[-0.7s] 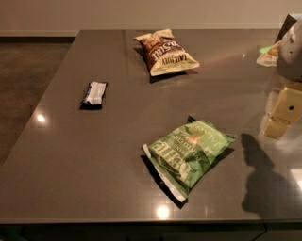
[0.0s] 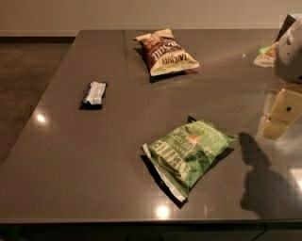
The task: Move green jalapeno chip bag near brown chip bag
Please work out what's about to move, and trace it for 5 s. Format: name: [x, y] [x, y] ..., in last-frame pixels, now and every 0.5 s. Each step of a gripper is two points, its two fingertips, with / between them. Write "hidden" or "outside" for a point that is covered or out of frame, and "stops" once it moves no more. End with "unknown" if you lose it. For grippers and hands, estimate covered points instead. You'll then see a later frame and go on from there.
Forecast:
green jalapeno chip bag: [187, 156] [187, 156] [187, 156] [187, 156] [187, 156] [187, 156] [190, 146] [193, 128] [196, 102] [199, 85] [201, 74]
robot gripper: [265, 137]/[256, 62] [251, 150]/[235, 76] [237, 163]/[215, 89] [224, 171]/[200, 101] [215, 171]/[194, 108] [206, 165]/[190, 118] [203, 146]/[195, 123] [203, 125]/[200, 115] [204, 102]/[202, 93] [206, 86]/[204, 78] [206, 76]/[205, 69]

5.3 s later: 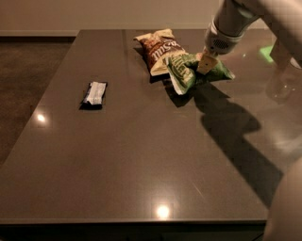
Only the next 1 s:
robot gripper: [201, 73]/[200, 66] [198, 73]/[198, 63] [196, 77]/[196, 58]

